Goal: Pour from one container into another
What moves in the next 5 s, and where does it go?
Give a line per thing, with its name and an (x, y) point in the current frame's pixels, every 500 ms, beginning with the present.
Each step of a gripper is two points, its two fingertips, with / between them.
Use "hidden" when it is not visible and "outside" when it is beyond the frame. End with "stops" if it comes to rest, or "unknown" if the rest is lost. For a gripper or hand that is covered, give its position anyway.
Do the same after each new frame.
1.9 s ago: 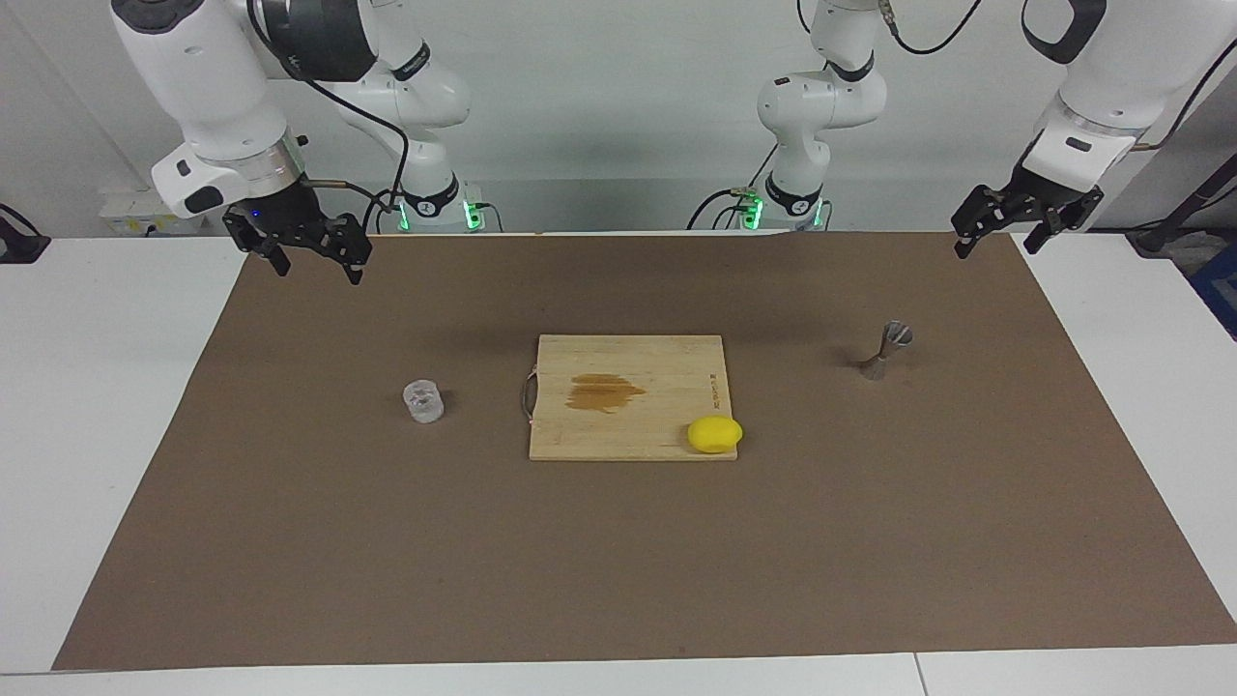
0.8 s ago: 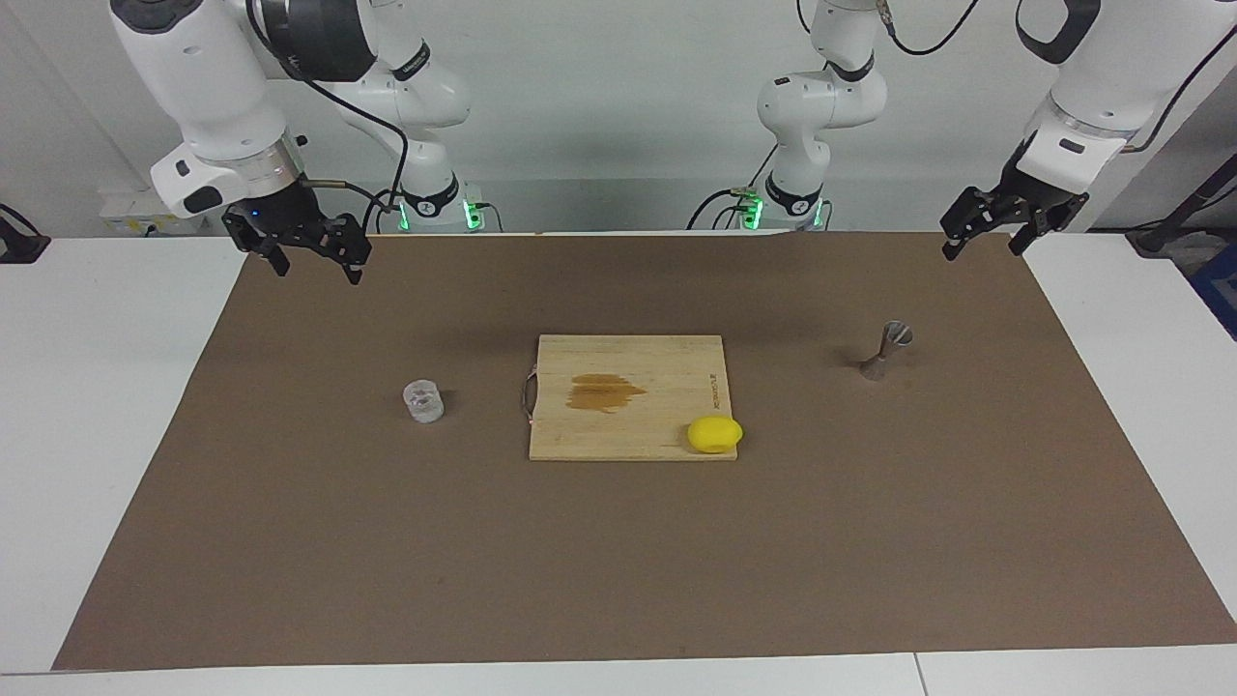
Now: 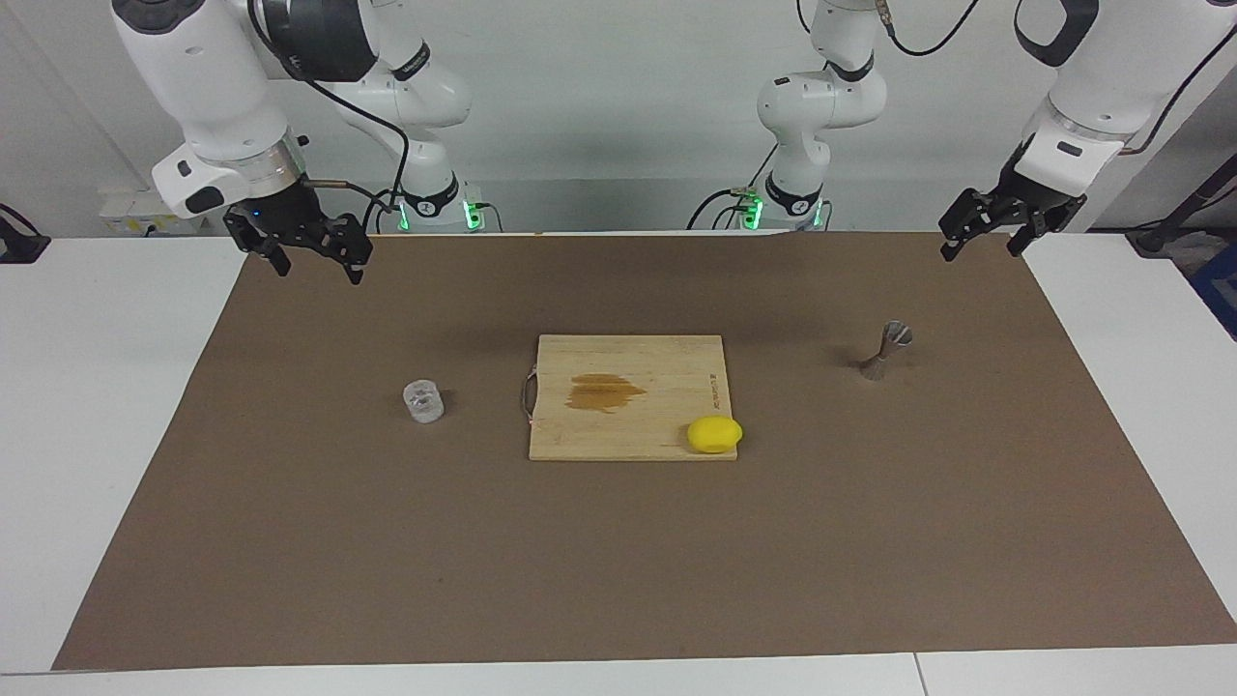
robot's left gripper: (950, 255)/(1011, 250) (946, 286)/(1006, 280) (941, 282)/(996, 272) (961, 282)/(1018, 270) (922, 281)/(982, 272) (940, 280)/(1000, 279) (974, 289)/(1022, 314) (982, 297)/(1017, 340) (975, 301)/(1001, 350) (944, 297)/(965, 343) (923, 305)/(945, 350)

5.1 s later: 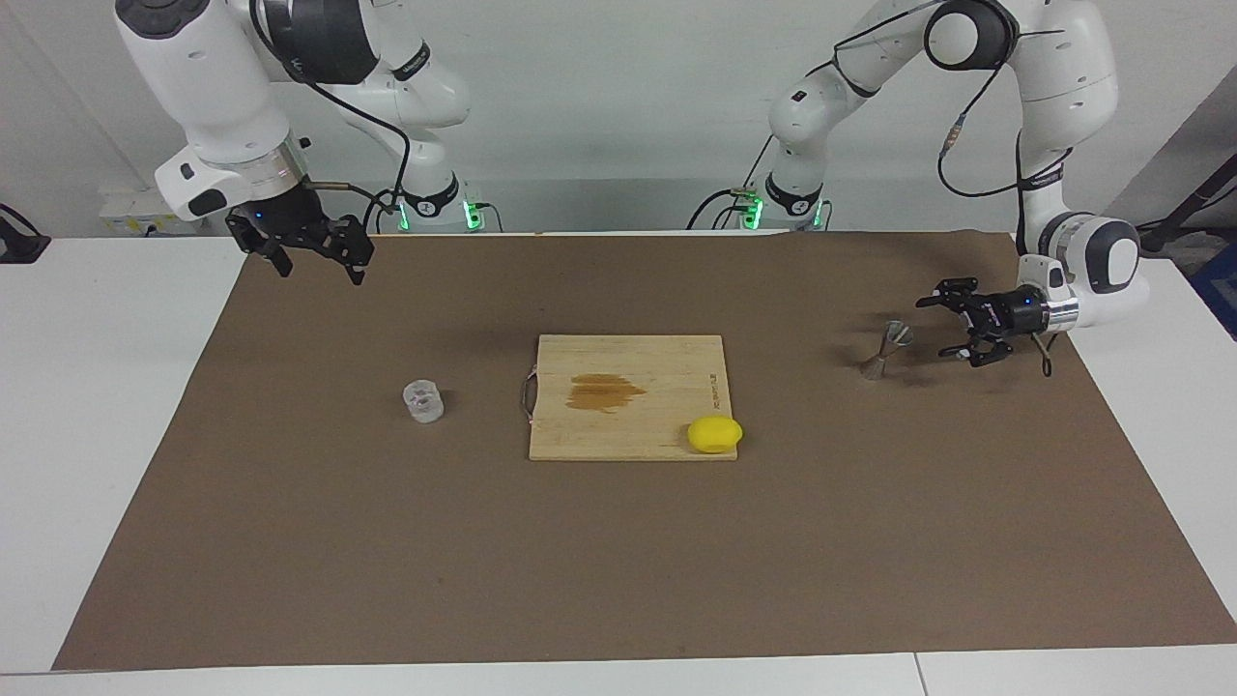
metal jigger: (887, 350) (887, 350) (887, 350) (887, 350) (886, 350) (883, 351) (861, 348) (797, 343) (711, 350) (649, 361) (606, 358)
robot's left gripper: (919, 306)/(941, 352) (896, 307)/(913, 354) (891, 308)/(908, 353) (884, 312)/(899, 355) (882, 319)/(893, 349) (884, 322)/(893, 346) (861, 318)/(869, 344) (804, 304)/(811, 331) (705, 321)/(713, 350) (635, 335)/(647, 362) (589, 332)/(603, 356)
robot's right gripper: (290, 271)/(357, 279) (291, 271)/(358, 279) (291, 271)/(358, 279) (291, 271)/(358, 278) (291, 271)/(358, 278) (291, 271)/(357, 278) (291, 271)/(357, 278) (290, 271)/(357, 278) (286, 277)/(352, 287) (305, 281)/(352, 309) (346, 321)/(365, 363)

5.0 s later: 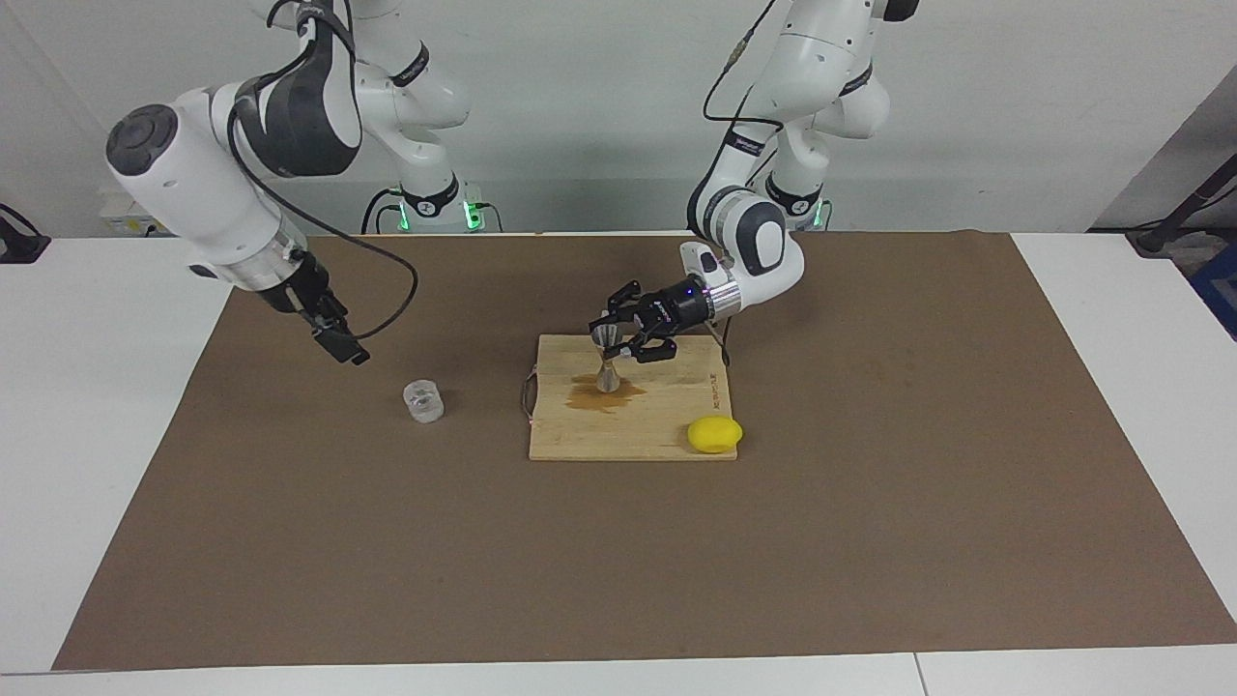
small clear cup: (423, 400) (423, 400) (423, 400) (423, 400) (423, 400) (423, 400) (429, 399) (472, 387) (516, 374) (554, 362) (572, 354)
robot's left gripper: (591, 332)/(605, 356) (583, 334)/(596, 358) (584, 337)/(598, 360) (586, 333)/(607, 370) (611, 334)/(637, 376) (679, 320)/(701, 360) (785, 296)/(796, 336) (885, 282)/(891, 327) (944, 265)/(953, 316) (961, 236)/(996, 287) (967, 224)/(1024, 253)
robot's right gripper: (342, 316)/(363, 357) (362, 358)/(370, 404) (383, 373)/(384, 420) (402, 382)/(404, 427) (410, 386)/(412, 430) (419, 386)/(422, 426) (428, 396)/(428, 421) (472, 381)/(471, 407) (517, 370)/(516, 397) (550, 358)/(552, 383) (558, 354)/(565, 377)

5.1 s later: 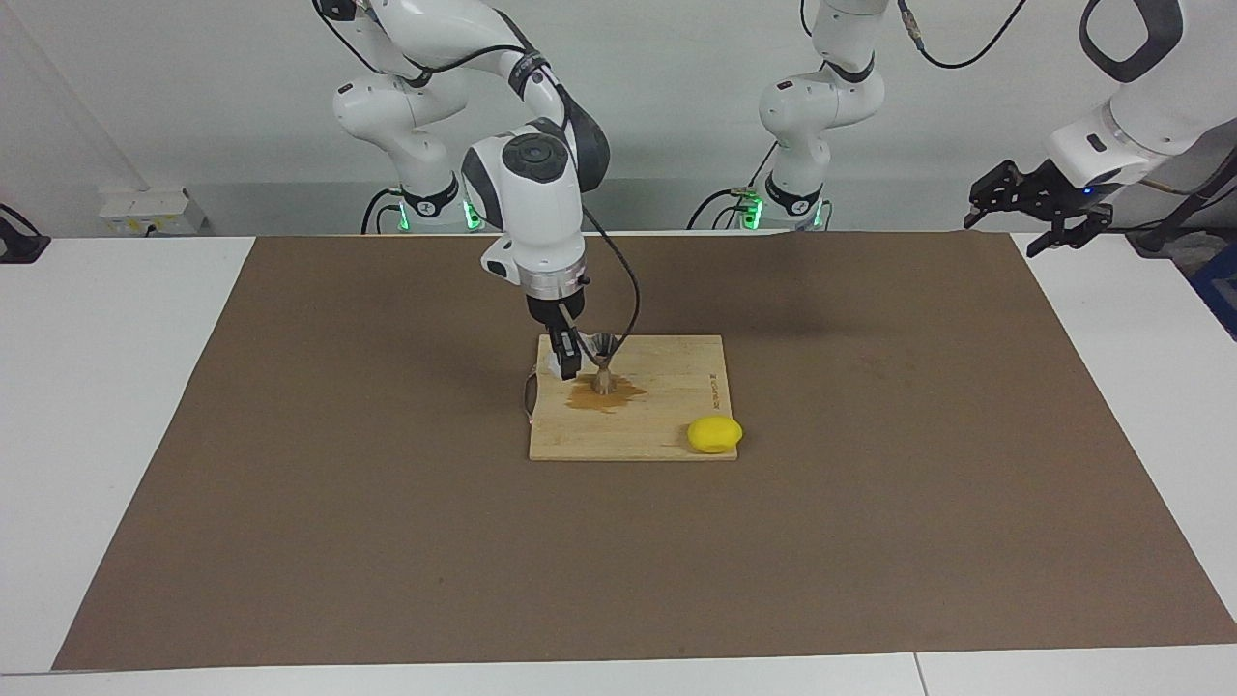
small clear cup: (572, 354) (572, 352) (572, 346) (574, 345) (571, 346) (561, 345) (484, 367) (433, 388) (414, 394) stops
robot's left gripper: (970, 225)/(1029, 250) (968, 231)/(1028, 239) (958, 237)/(1021, 241) (966, 237)/(1031, 238) (972, 250)/(1034, 243) (964, 251)/(1026, 243) (957, 251)/(1019, 244) stops
robot's right gripper: (560, 353)/(568, 376) (562, 350)/(572, 371) (563, 343)/(575, 363) (560, 342)/(573, 362) (561, 340)/(572, 361) (546, 346)/(555, 369) (480, 368)/(484, 391) (436, 383)/(436, 407) (417, 387)/(414, 415) (398, 375)/(395, 419) (361, 363)/(387, 392)

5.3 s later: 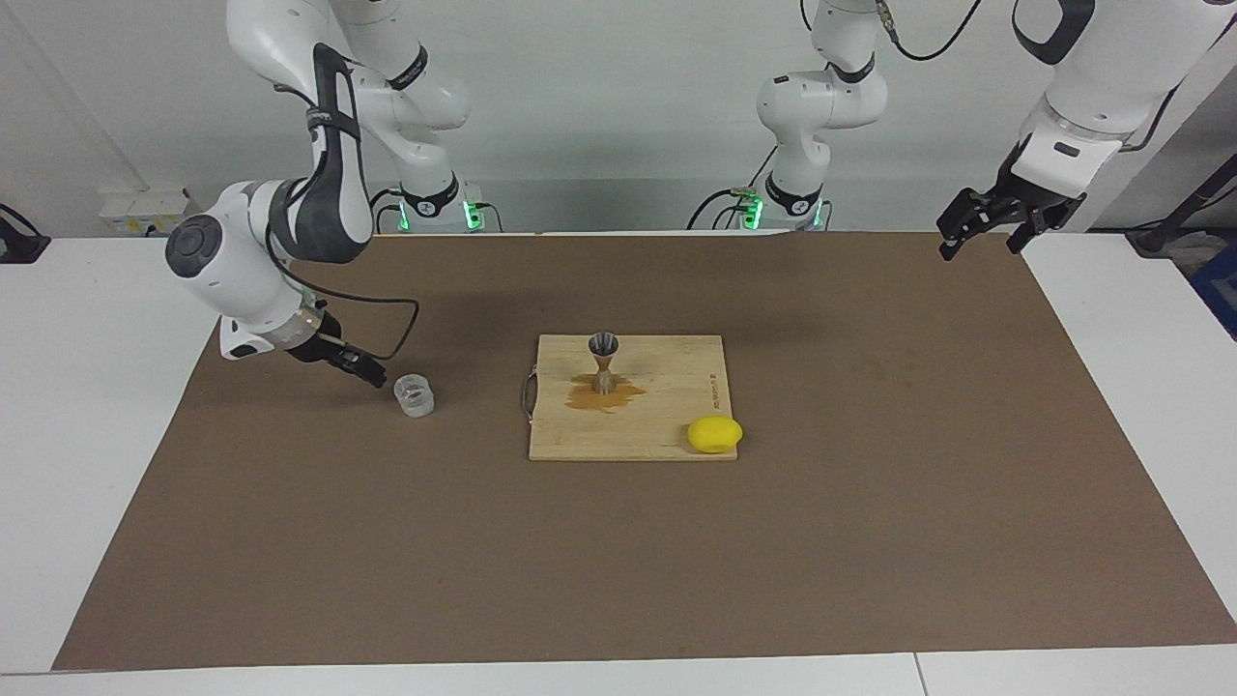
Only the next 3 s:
robot's right gripper: (340, 363)/(380, 382) (352, 341)/(406, 352) (281, 279)/(349, 286) (269, 265)/(341, 267) (273, 265)/(344, 266) stops

